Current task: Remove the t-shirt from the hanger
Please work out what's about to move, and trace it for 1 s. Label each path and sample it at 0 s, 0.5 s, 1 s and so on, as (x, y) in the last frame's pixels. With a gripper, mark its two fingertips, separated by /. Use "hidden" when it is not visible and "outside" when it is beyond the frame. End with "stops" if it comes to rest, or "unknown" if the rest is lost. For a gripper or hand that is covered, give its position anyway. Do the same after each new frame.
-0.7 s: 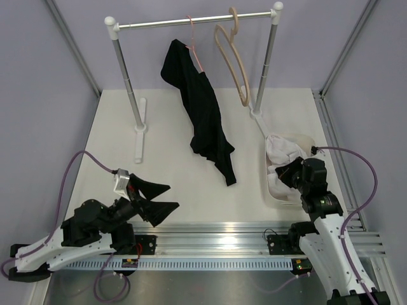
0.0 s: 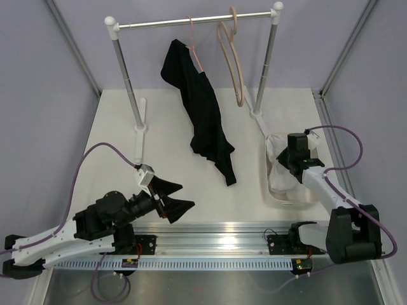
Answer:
robot's left gripper: (183, 186)/(194, 201) (191, 177)/(206, 192) (191, 169)/(207, 185)
robot's right gripper: (282, 157)/(282, 157) (283, 132)/(302, 144) (269, 151)/(286, 150)

